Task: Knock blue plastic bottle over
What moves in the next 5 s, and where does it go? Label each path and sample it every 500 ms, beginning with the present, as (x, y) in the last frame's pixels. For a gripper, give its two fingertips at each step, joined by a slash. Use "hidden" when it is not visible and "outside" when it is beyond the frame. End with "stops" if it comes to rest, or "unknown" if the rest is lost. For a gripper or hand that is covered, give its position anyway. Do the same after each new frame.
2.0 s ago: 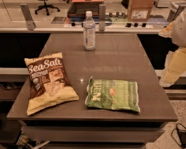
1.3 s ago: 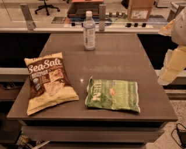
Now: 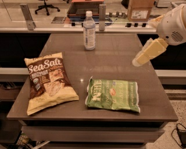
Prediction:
robot gripper with yellow fingers: (135, 63)/(148, 23) (123, 57)/(142, 19) (112, 54)/(131, 20) (109, 53)/(128, 22) (106, 53)/(125, 25) (103, 51)/(121, 26) (97, 49)/(115, 25) (91, 46)/(110, 24) (88, 44)/(107, 24) (85, 44)/(105, 26) (82, 44)/(102, 27)

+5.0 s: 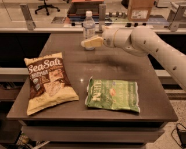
clear plastic bottle with blue label: (89, 32) (89, 32) (89, 32) (86, 33) (84, 34) (84, 32) (87, 27) (93, 22) (97, 16) (100, 15) (101, 18)
robot gripper with yellow fingers: (82, 44)/(102, 27) (80, 42)/(99, 27) (79, 41)/(96, 27) (81, 38)/(90, 30) (81, 37)/(88, 30) (81, 36)/(88, 29) (85, 32)/(92, 25) (90, 26)/(97, 19) (93, 20)/(100, 13) (96, 18)/(102, 12) (96, 22)/(102, 15)

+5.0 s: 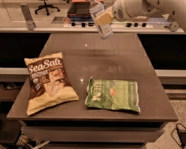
clear plastic bottle with blue label: (101, 18) (103, 25) (104, 30) (104, 34) (104, 39) (103, 45) (101, 50) (98, 52) stops
robot gripper with yellow fingers: (96, 22)/(102, 15) (98, 28)/(102, 21) (99, 33)/(103, 26) (99, 37)/(103, 30) (99, 42)/(102, 34) (98, 47)/(102, 40) (96, 52)/(100, 45) (94, 54)/(97, 47) (93, 54)/(96, 47) (93, 55)/(97, 47) (94, 55)/(98, 46)

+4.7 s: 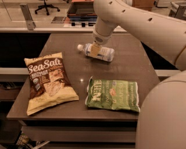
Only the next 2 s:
robot gripper with yellow fingers: (93, 56)/(97, 47) (95, 55)/(99, 46) (97, 55)/(102, 44) (102, 52)/(106, 41) (110, 46)/(115, 35)

